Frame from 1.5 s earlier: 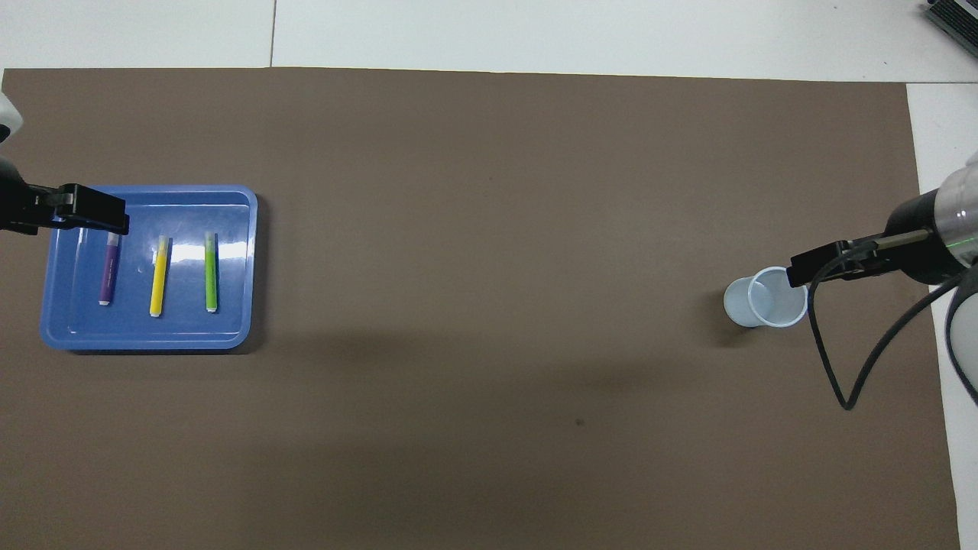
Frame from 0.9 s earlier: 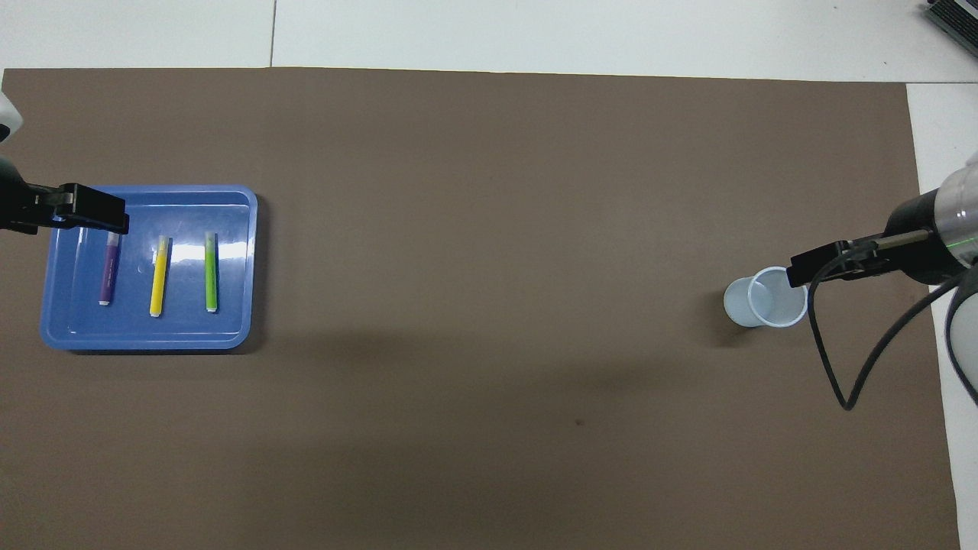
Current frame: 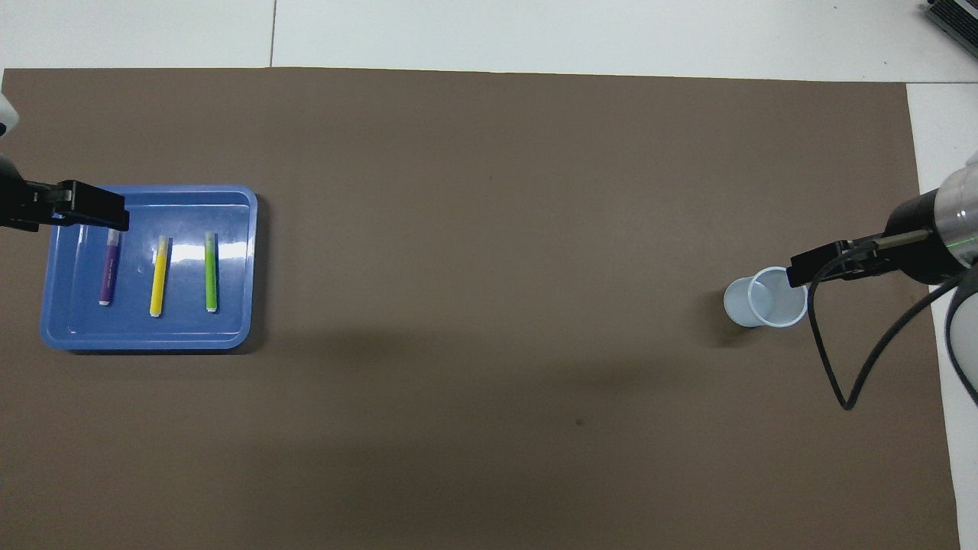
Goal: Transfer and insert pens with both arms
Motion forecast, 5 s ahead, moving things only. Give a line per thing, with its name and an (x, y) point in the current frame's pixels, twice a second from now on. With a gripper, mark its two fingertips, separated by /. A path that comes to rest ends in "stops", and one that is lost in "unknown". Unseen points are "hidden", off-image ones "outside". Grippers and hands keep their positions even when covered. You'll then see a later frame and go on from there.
robot's left gripper: (117, 219)/(31, 220) (117, 216)/(32, 217) (120, 217)/(35, 218) (119, 219)/(34, 221) (122, 228)/(40, 232) (136, 239)/(58, 242) (149, 242)/(73, 245) (163, 235)/(93, 239) (183, 224)/(118, 229) (190, 218)/(130, 225) (203, 221)/(147, 227)

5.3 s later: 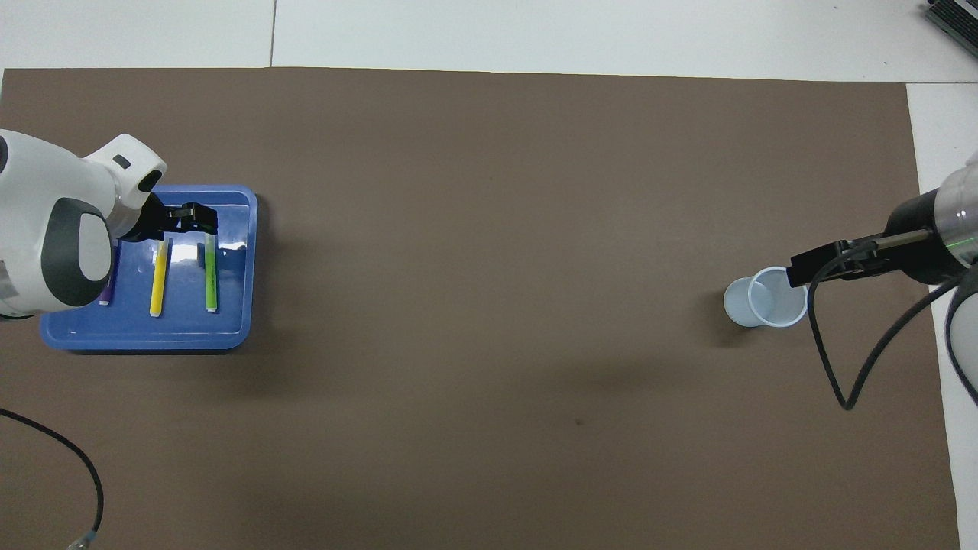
green pen: (211, 272) (211, 272) (211, 272) (211, 272) (211, 272) (210, 272) (208, 273) (206, 273) (206, 268) (199, 247) (212, 227)
robot's left gripper: (210, 227)/(160, 233) (218, 234)/(169, 240) (221, 234)/(173, 240) (224, 241)/(181, 246) (222, 242)/(188, 246) (216, 243)/(194, 245) (210, 245)/(200, 246) (210, 245)/(201, 246) (212, 240)/(202, 241) (197, 215)/(188, 218) (188, 191)/(179, 197)
robot's right gripper: (868, 267)/(793, 277) (868, 267)/(793, 277) (868, 267)/(793, 277) (868, 267)/(793, 277) (868, 267)/(793, 277) (868, 267)/(793, 277) (868, 267)/(793, 277) (868, 267)/(793, 277) (868, 267)/(793, 277) (856, 273)/(782, 284) (852, 280)/(778, 291)

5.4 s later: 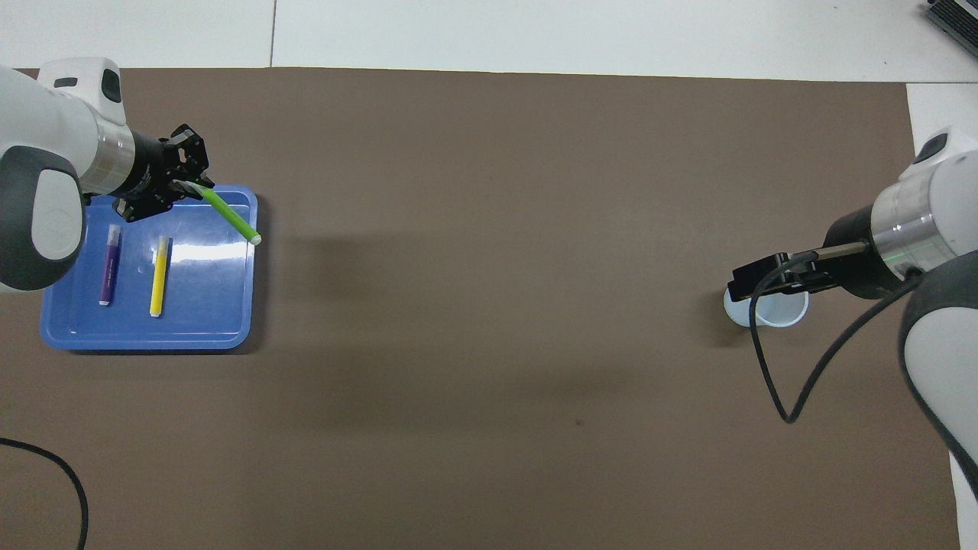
green pen: (223, 211) (258, 198) (291, 206) (329, 221) (359, 231) (368, 235) stops
robot's left gripper: (203, 182)/(195, 191) (239, 177)/(234, 188) (252, 188)/(249, 201) (290, 209)/(289, 223) (318, 218)/(316, 232) stops
robot's right gripper: (806, 285)/(735, 293) (739, 273)/(678, 261) (647, 274)/(596, 235) (593, 258)/(558, 203) (504, 274)/(472, 213) (466, 268)/(445, 200) (429, 289)/(406, 225) (428, 279)/(407, 219) (415, 275)/(397, 221) (411, 273)/(395, 225) (408, 268)/(395, 229)

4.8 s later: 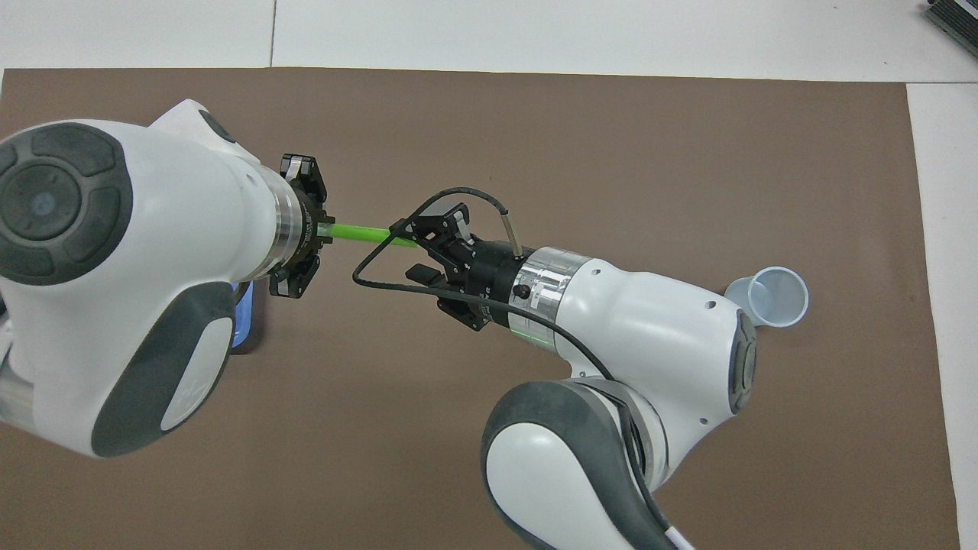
green pen: (365, 235) (365, 238) (365, 237) (365, 236) (365, 235) (389, 249) (429, 273) (528, 294) (642, 302) hidden hidden
robot's left gripper: (322, 220)/(321, 235) (322, 224)/(321, 238) (321, 225)/(320, 239) (321, 224)/(320, 238) (324, 215)/(321, 250) (322, 203)/(318, 261) (322, 209)/(308, 266) (287, 216)/(250, 259) (222, 242)/(176, 267) (173, 264)/(125, 278) (158, 263)/(113, 273)
robot's right gripper: (409, 269)/(395, 228) (403, 255)/(395, 233) (400, 246)/(395, 231) (399, 244)/(395, 230) (398, 244)/(394, 229) (398, 248)/(393, 235) (448, 267)/(439, 258) (546, 278)/(534, 277) (668, 283)/(656, 288) (758, 276)/(748, 284) (782, 268)/(772, 277)

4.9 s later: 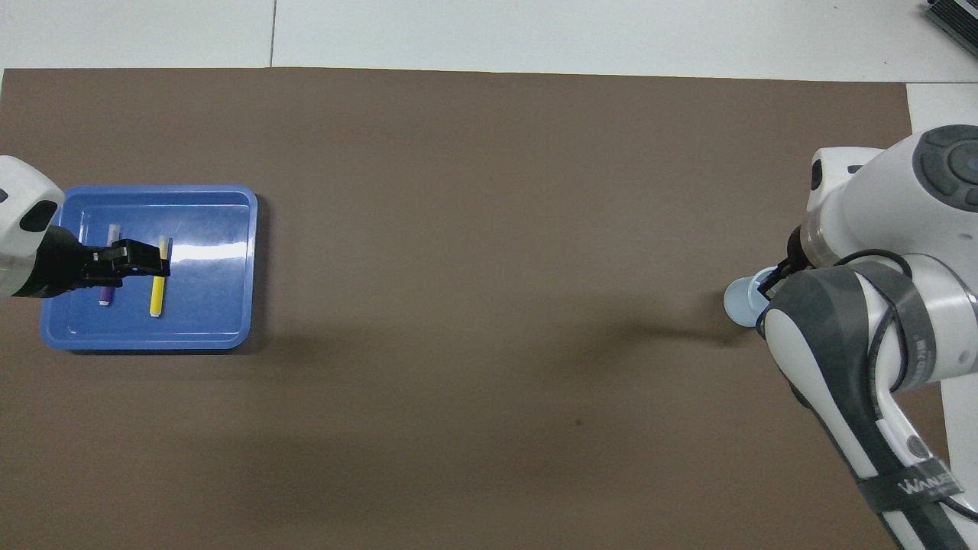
robot's left gripper: (161, 266)/(116, 277) (156, 248)/(113, 256) (160, 240)/(125, 244) (160, 236)/(121, 240) (161, 228)/(122, 232) (161, 228)/(123, 231) (168, 233)/(131, 235) (167, 240)/(134, 242) (161, 240)/(138, 241) (153, 241)/(144, 241) (153, 243)/(145, 243)
robot's right gripper: (783, 271)/(773, 280) (777, 261)/(767, 270) (776, 266)/(762, 279) (807, 254)/(762, 292) (776, 254)/(726, 288) (709, 264)/(650, 283) (645, 280)/(585, 273) (606, 286)/(550, 262) (585, 291)/(532, 260) (571, 292)/(519, 258) (570, 289)/(518, 255)

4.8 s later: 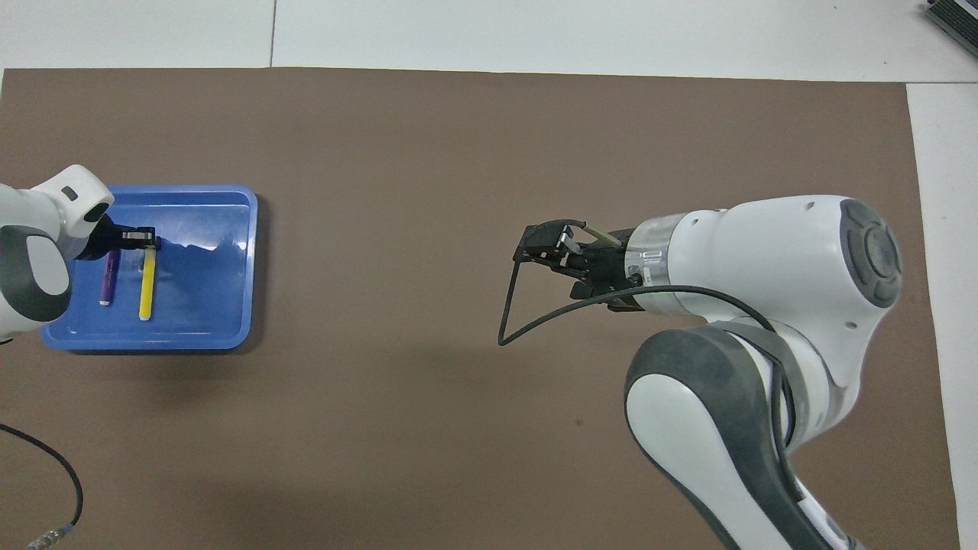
yellow pen: (148, 280) (142, 284) (133, 280) (139, 258) (146, 239) (164, 228) (216, 217) (265, 225) (297, 239) (313, 245) (316, 246)
robot's left gripper: (153, 241)/(145, 241) (147, 246)/(138, 247) (135, 240)/(127, 242) (136, 219)/(127, 224) (123, 198)/(115, 206) (117, 196)/(111, 207) (171, 197)/(168, 209) (214, 214)/(214, 227) (249, 234)/(250, 247) (263, 238)/(264, 251) (265, 239)/(266, 252)
robot's right gripper: (570, 290)/(518, 255) (570, 289)/(518, 255) (564, 287)/(514, 250) (556, 287)/(507, 247) (555, 287)/(506, 247) (547, 288)/(500, 246) (518, 282)/(475, 235) (477, 281)/(434, 231) (426, 292)/(386, 239) (398, 283)/(357, 227) (379, 271)/(345, 225)

